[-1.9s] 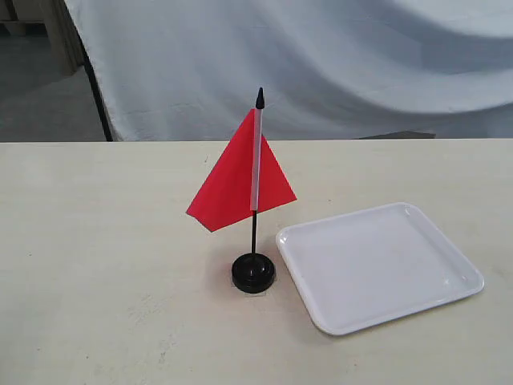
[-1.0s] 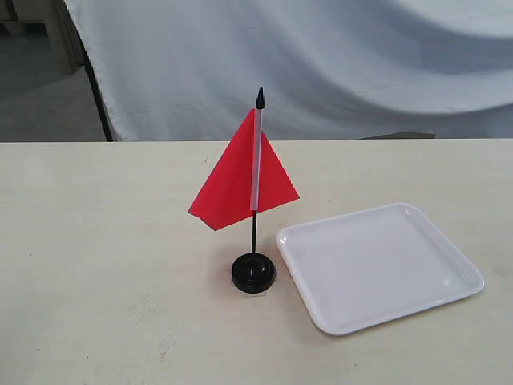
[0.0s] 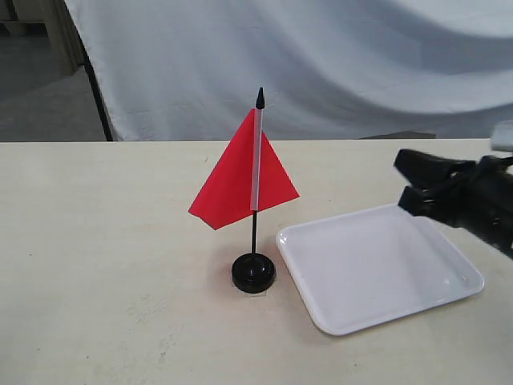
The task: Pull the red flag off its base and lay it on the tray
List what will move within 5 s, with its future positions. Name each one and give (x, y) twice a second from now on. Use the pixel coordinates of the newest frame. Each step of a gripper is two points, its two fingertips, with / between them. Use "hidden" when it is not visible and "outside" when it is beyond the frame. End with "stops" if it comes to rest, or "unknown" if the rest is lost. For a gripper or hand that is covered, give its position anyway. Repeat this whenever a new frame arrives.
red flag on a pole: (243, 176) (243, 176) (243, 176) (243, 176) (243, 176) (285, 154) (355, 118) (381, 193) (396, 238) (397, 243) (395, 243)
robot's right gripper: (397, 156)/(397, 156) (281, 218)/(281, 218) (249, 250)/(287, 215) (245, 242)/(288, 203) (222, 243)/(265, 207) (229, 200)/(232, 198) (334, 132)/(335, 132) (371, 219)/(373, 220) (374, 250)/(377, 255) (355, 234)/(382, 268) (349, 234)/(381, 267)

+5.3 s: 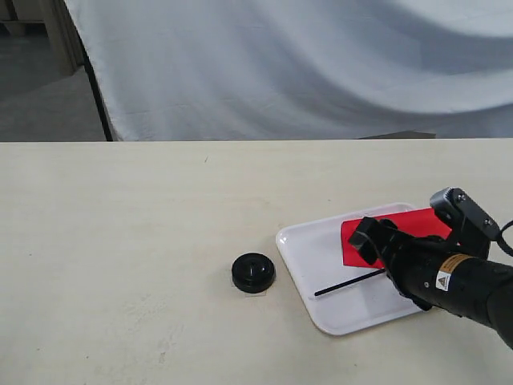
robot's right gripper: (355, 238)/(393, 269) (361, 229)/(395, 235) (486, 277)/(486, 277) outside outside outside outside outside outside stops

